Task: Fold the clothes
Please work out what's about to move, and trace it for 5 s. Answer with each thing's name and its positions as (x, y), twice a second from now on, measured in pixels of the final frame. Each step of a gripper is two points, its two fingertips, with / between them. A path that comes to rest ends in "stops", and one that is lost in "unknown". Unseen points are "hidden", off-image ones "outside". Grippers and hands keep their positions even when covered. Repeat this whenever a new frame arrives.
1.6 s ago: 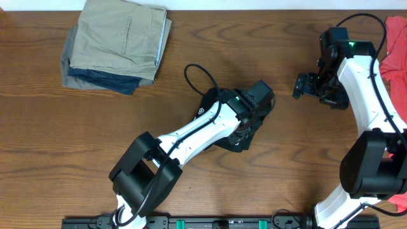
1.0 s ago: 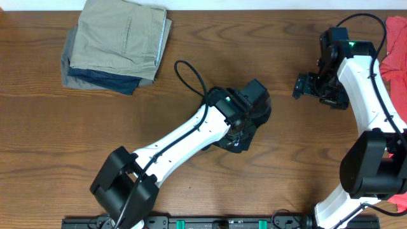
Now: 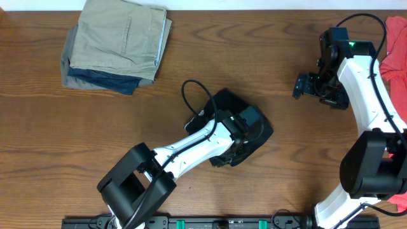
folded black garment: (231, 126) (231, 126) (231, 126) (231, 126) (230, 125) (230, 125) (230, 124) (231, 124) (230, 126) (227, 128) (224, 130)
robot's left gripper: (222, 160)/(230, 157) (216, 161)/(231, 158) (179, 140)/(208, 130) (195, 140)/(221, 130) (203, 138)/(212, 134) (209, 129)/(210, 129) (210, 129)/(212, 128) (213, 129)/(214, 129) (207, 133)/(217, 132) (190, 140)/(204, 137) (185, 131)/(201, 126)

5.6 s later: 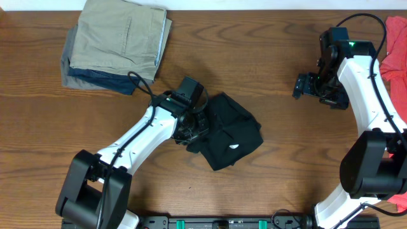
folded black garment: (223, 130) (224, 131) (227, 131) (230, 130) (233, 129) (235, 127) (237, 126) (240, 124) (246, 125) stops
robot's left gripper: (197, 137)/(208, 132) (199, 140)/(200, 139) (183, 148)/(196, 143) (199, 143)/(200, 143) (212, 133)/(213, 132) (216, 123)/(217, 123) (216, 125)/(217, 125) (223, 120)/(224, 120) (234, 120)/(234, 120) (232, 127)/(232, 127) (226, 137)/(228, 136)

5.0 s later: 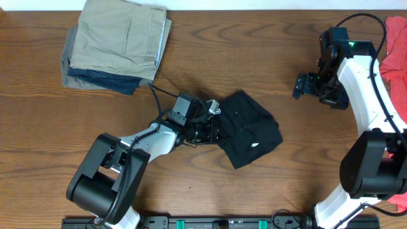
robot's left gripper: (226, 137)/(228, 136) (214, 140)/(234, 139) (214, 127)/(223, 126) (202, 131)/(203, 131) (213, 114)/(214, 114) (212, 137)/(212, 137) (195, 121)/(199, 120) (184, 109)/(210, 110) (207, 104)/(227, 109) (220, 118)/(236, 122) (226, 120)/(227, 120)

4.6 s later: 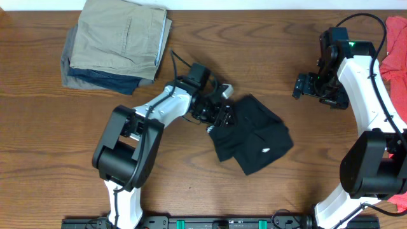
folded black garment: (251, 134) (246, 125) (200, 95) (194, 94) (194, 94) (201, 103) (207, 109) (207, 109) (207, 109) (193, 83) (174, 50)
robot's left gripper: (226, 121)/(237, 125) (220, 116)/(221, 116) (174, 101)/(175, 101) (157, 101)/(177, 85) (163, 99)/(175, 92) (182, 117)/(184, 116) (168, 117)/(191, 106) (171, 102)/(192, 98) (186, 110)/(191, 109) (179, 95)/(180, 95) (168, 42)/(169, 42)

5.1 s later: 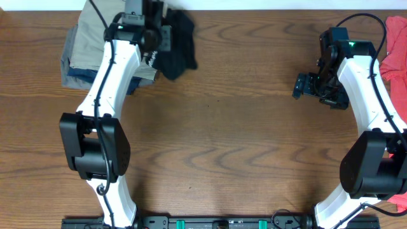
folded black garment: (170, 43) (151, 30) (138, 28) (126, 31) (117, 32) (117, 33) stops
robot's left gripper: (163, 35)/(164, 35) (132, 17)/(133, 17) (116, 19)/(118, 19) (96, 30)/(99, 29) (73, 34)/(101, 27) (90, 18)/(93, 17) (102, 46)/(103, 45) (94, 38)/(98, 37) (125, 50)/(134, 48) (131, 56)/(142, 53) (103, 78)/(136, 67)

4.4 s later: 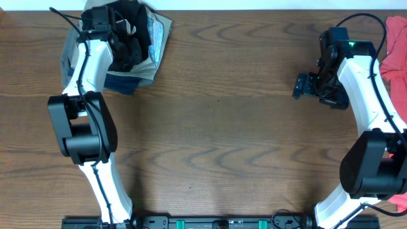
robot's left gripper: (132, 57)/(142, 55) (105, 63)/(137, 53) (98, 125)/(135, 111) (98, 128)/(135, 115) (109, 146)/(145, 144) (113, 140)/(147, 140) (113, 125)/(146, 126) (102, 125)/(135, 122) (104, 130)/(137, 126) stops

